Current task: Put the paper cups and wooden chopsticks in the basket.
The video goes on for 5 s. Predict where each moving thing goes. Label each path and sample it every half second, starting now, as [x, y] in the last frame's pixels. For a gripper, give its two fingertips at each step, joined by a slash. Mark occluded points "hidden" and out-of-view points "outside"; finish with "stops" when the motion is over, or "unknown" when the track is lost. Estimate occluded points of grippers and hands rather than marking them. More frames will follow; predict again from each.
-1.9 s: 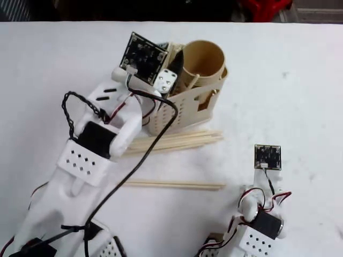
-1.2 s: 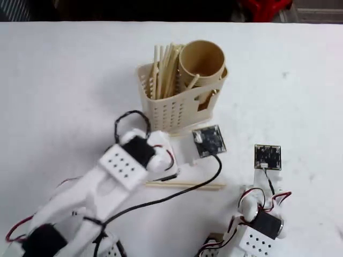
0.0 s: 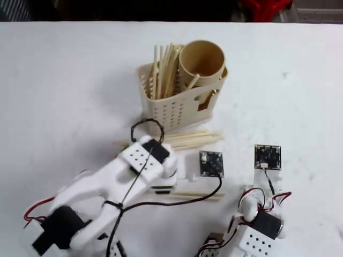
wooden chopstick: [171, 193] [171, 193] [171, 193] [164, 174] [163, 156] [168, 158] stops
wooden chopstick: [168, 197] [168, 197] [168, 196] [162, 177] [162, 158] [167, 161] stops
wooden chopstick: [160, 149] [160, 149] [160, 149] [160, 149] [160, 149] [160, 149] [160, 149] [164, 146] [172, 138] [181, 70] [171, 72]
wooden chopstick: [171, 145] [171, 145] [171, 145] [171, 145] [171, 145] [171, 145] [171, 145] [165, 146] [157, 147] [153, 148] [153, 148]
wooden chopstick: [165, 141] [165, 141] [165, 141] [165, 141] [165, 141] [165, 141] [165, 141] [170, 139] stops
left gripper: [165, 181]/[165, 195] [162, 185]/[162, 199] [161, 184]/[160, 199] [161, 168]/[161, 182] [160, 149]/[165, 162] [173, 137]/[177, 150] [175, 137]/[178, 149] [176, 141]/[178, 147] [180, 134]/[182, 138] [177, 73]/[181, 76] [179, 44]/[187, 49]

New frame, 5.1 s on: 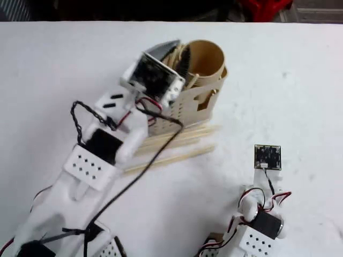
wooden chopstick: [153, 148] [153, 148] [153, 148] [153, 148] [153, 148] [153, 150] [154, 152] [155, 155] [165, 129] [177, 95] [167, 44]
left gripper: [180, 41]/[189, 46] [168, 78]/[178, 84] [175, 123]/[182, 134] [178, 142]/[182, 154] [174, 141]/[178, 153] [174, 143]/[177, 153] [176, 147]/[178, 153] [175, 149]/[176, 153] [183, 117]/[186, 121] [194, 78]/[198, 81] [175, 20]/[181, 24]

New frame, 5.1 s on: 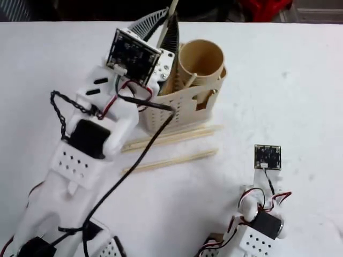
wooden chopstick: [169, 161] [169, 161] [169, 161] [169, 161] [169, 161] [169, 160] [168, 156] [173, 129] [180, 90] [177, 76] [174, 63]
wooden chopstick: [168, 163] [168, 163] [168, 163] [168, 163] [168, 163] [168, 162] [167, 158] [172, 132] [179, 95] [175, 85] [170, 74]
wooden chopstick: [164, 33] [164, 77] stops
left gripper: [169, 8]/[176, 12] [158, 28]/[168, 34] [170, 87]/[179, 95] [173, 120]/[178, 131] [175, 153]/[176, 167] [174, 156]/[175, 164] [174, 154]/[175, 158] [181, 125]/[184, 130] [187, 83]/[191, 87] [175, 62]/[183, 65] [164, 41]/[174, 43]

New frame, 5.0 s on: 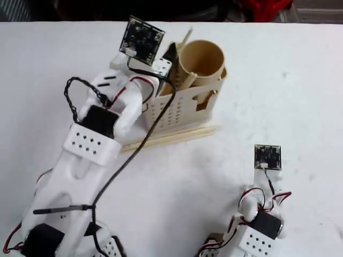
beige plastic basket: [181, 92] [181, 92] [181, 93] [181, 94] [171, 86] [167, 86] [176, 92] [180, 93] [177, 90] [173, 88] [170, 87]
stack of paper cups: [201, 67] [201, 67] [202, 69] [201, 72] [179, 60] [175, 58] [193, 69] [199, 71] [195, 66] [192, 65] [190, 68]
wooden chopstick: [174, 63] [166, 79] [166, 79] [165, 78] [152, 74] [149, 75] [160, 77] [164, 77] [161, 74] [158, 73] [156, 72]
wooden chopstick: [170, 74] [168, 80] [168, 81] [167, 80] [155, 76] [151, 75] [162, 78] [166, 78] [163, 75] [160, 74] [158, 73]
wooden chopstick: [166, 79] [166, 79] [167, 79] [168, 79] [155, 74] [151, 73] [162, 76] [167, 76] [164, 73] [161, 72] [159, 72]
wooden chopstick: [163, 79] [163, 79] [164, 79] [165, 79] [153, 74] [149, 73] [160, 76] [164, 76] [161, 73] [159, 72] [156, 72]
wooden chopstick: [166, 142] [166, 142] [166, 143] [168, 144] [174, 148] [177, 150] stops
left gripper: [164, 41]/[174, 43] [134, 52]/[147, 55] [137, 68]/[148, 71] [140, 71]/[146, 72] [125, 66]/[131, 67] [123, 66]/[128, 67] [136, 69]/[141, 71] [140, 69]/[145, 71] [136, 68]/[141, 69] [132, 66]/[138, 68] [129, 65]/[136, 67]

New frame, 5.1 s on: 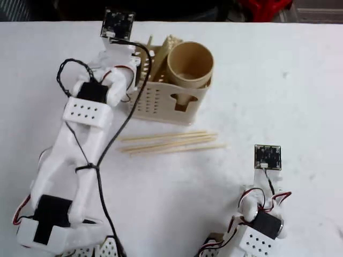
beige plastic basket: [169, 86] [160, 86] stops
stack of paper cups: [189, 69] [181, 65] stops
wooden chopstick: [155, 72] [145, 73] stops
wooden chopstick: [158, 73] [147, 74] stops
wooden chopstick: [158, 72] [148, 72] [149, 73] stops
wooden chopstick: [155, 72] [145, 72] [143, 71] stops
wooden chopstick: [177, 150] [177, 150] [177, 150] [177, 150] [177, 150] [177, 150] [177, 150] [177, 150] [177, 150] [174, 147] [165, 140]
left gripper: [129, 65]/[136, 66] [115, 57]/[130, 59] [143, 92]/[154, 100] [171, 127]/[177, 140] [173, 139]/[177, 153] [170, 143]/[172, 158] [171, 143]/[174, 157] [170, 140]/[174, 155] [169, 138]/[175, 153] [173, 142]/[176, 148] [173, 136]/[175, 140]

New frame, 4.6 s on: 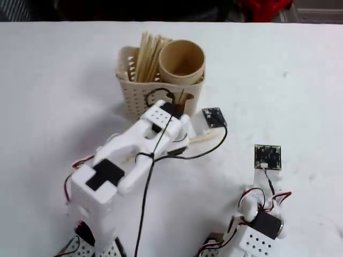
stack of paper cups: [182, 66] [182, 66] [182, 66] [182, 66] [182, 66] [182, 66] [182, 66] [182, 66] [182, 66] [182, 66] [182, 58]
wooden chopstick: [173, 147] [163, 138] [165, 63] [141, 31] [126, 31] [132, 47] [140, 71] [140, 71] [140, 71] [140, 71] [141, 64]
wooden chopstick: [169, 142] [165, 138] [165, 138] [165, 138] [165, 138] [165, 138] [165, 138] [165, 138] [165, 136] stops
left gripper: [174, 143]/[176, 147] [173, 134]/[175, 138] [164, 63]/[169, 67] [136, 26]/[143, 27] [122, 21]/[129, 22] [126, 40]/[135, 43] [131, 70]/[144, 74] [155, 118]/[162, 129] [163, 132]/[168, 145] [161, 127]/[165, 139] [152, 120]/[159, 131]

